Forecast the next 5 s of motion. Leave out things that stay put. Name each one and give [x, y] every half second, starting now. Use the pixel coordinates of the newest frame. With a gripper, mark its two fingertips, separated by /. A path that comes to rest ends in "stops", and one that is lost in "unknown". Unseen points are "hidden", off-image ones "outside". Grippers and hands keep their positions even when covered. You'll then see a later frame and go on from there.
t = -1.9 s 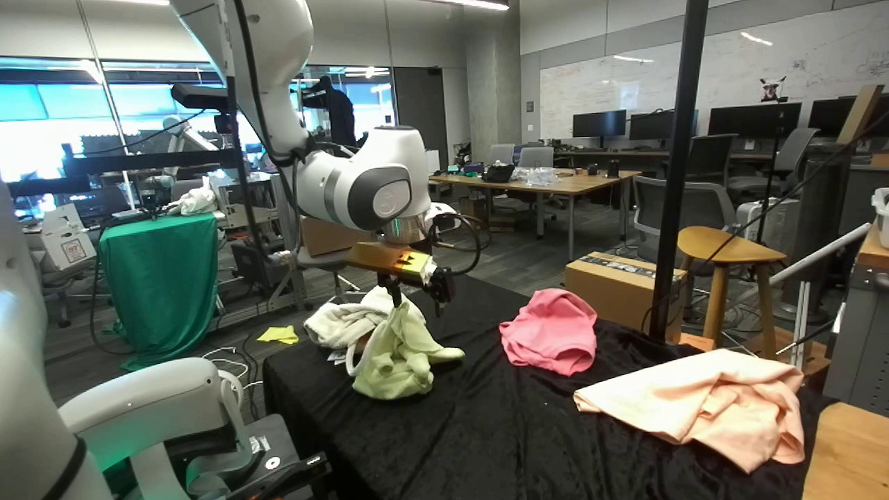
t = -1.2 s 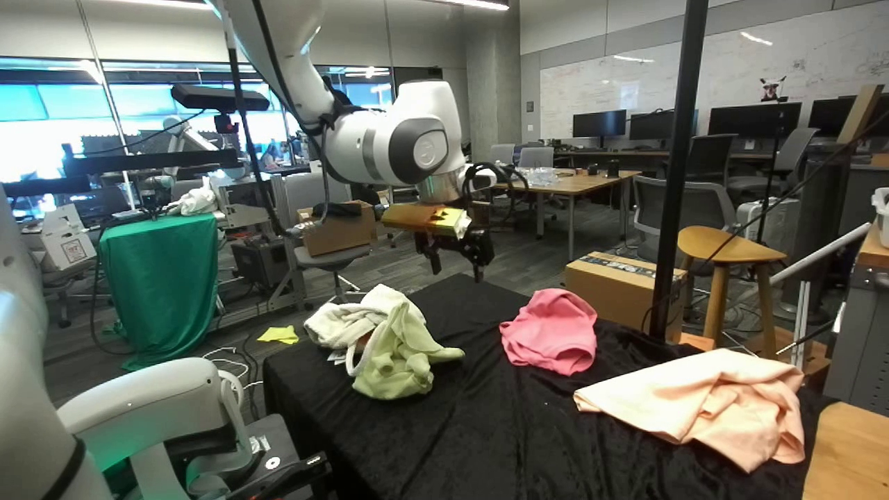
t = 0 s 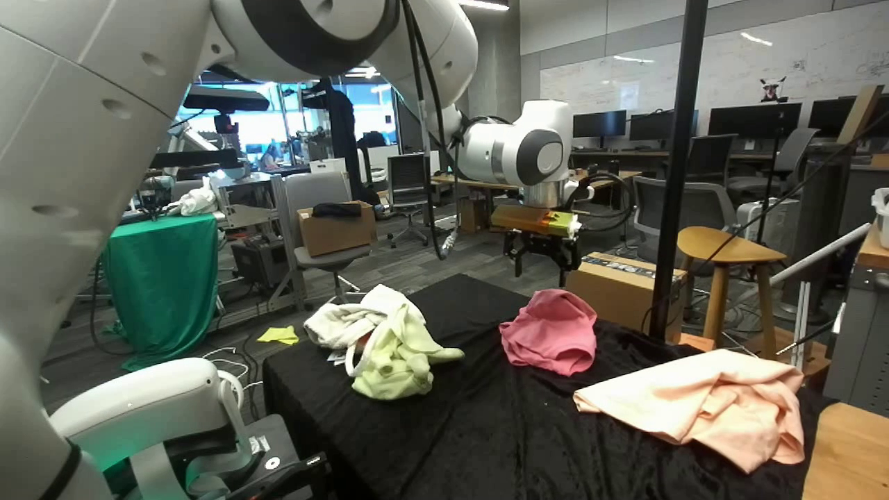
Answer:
pink cloth: [550, 332] [550, 332] [550, 332] [550, 333] [549, 331] [549, 329] [519, 307] [486, 283] [440, 271] [388, 301] [385, 327]
gripper: [562, 285]/[521, 276] [574, 295]/[536, 285] [574, 308]/[538, 296] [580, 314]/[545, 301] [578, 315]/[562, 309] [569, 306]/[566, 305] [558, 265]/[555, 264] [527, 231]/[522, 230] [449, 227]/[445, 227] [378, 258]/[374, 257] [382, 310]/[378, 309]

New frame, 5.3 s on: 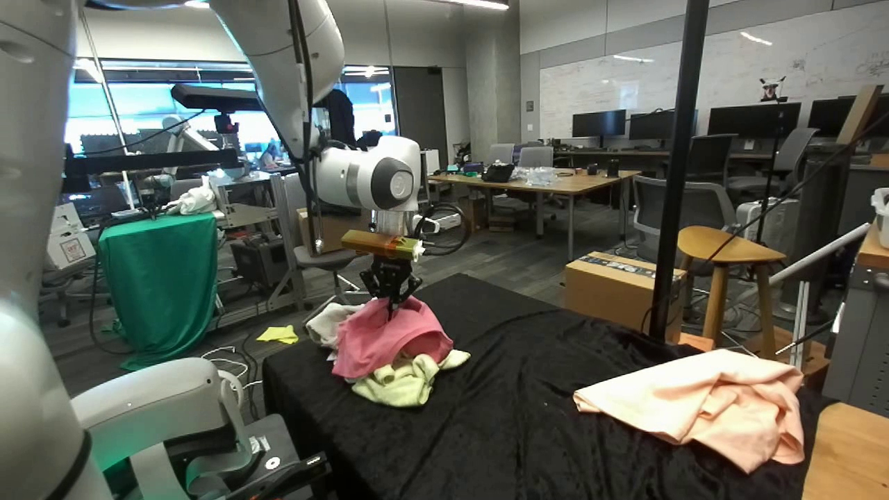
gripper: [391, 318]/[388, 317] [406, 311]/[384, 307] [422, 287]/[382, 280] [442, 259]/[399, 252] [502, 245]/[456, 238] [576, 271]/[522, 264] [639, 304]/[580, 292] [693, 336]/[631, 318] [734, 356]/[669, 332] [752, 383]/[686, 351] [758, 397]/[693, 361]

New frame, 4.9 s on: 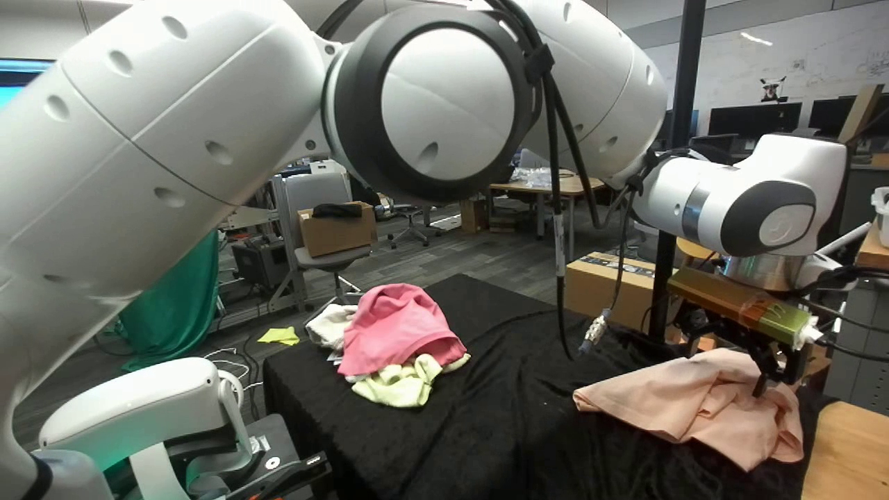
peach cloth: [706, 403] [703, 400] [700, 397] [695, 393] [690, 389] [670, 370] [633, 344] [552, 309] [464, 293] [429, 303] [428, 315]
gripper: [759, 396]/[694, 361] [732, 395]/[676, 358] [706, 384]/[657, 347] [684, 376]/[663, 359] [673, 361]/[669, 358] [655, 330]/[650, 326] [604, 293]/[599, 289] [526, 254]/[521, 252] [446, 237]/[441, 236] [403, 255]/[398, 255] [407, 293]/[402, 293]

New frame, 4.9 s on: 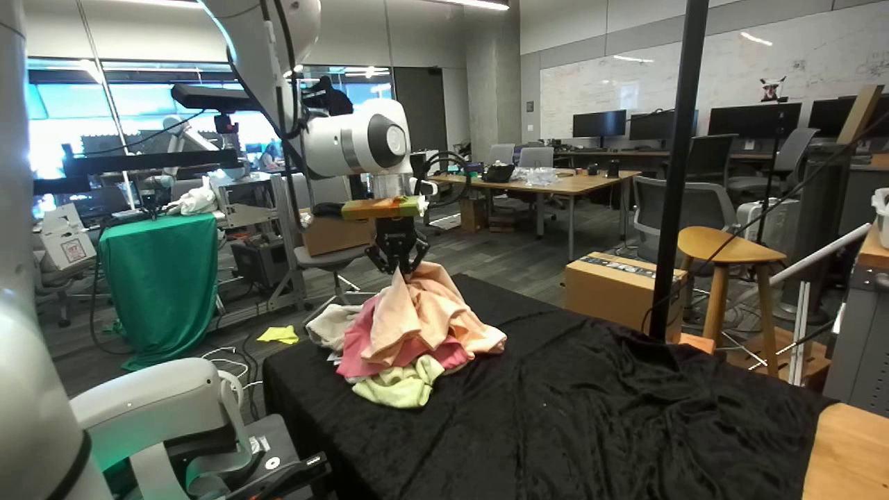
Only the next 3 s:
gripper: [405, 290]/[401, 290] [417, 295]/[397, 295] [420, 277]/[380, 274] [414, 225]/[373, 220] [389, 228]/[348, 219] [365, 266]/[325, 251] [379, 261]/[336, 246]

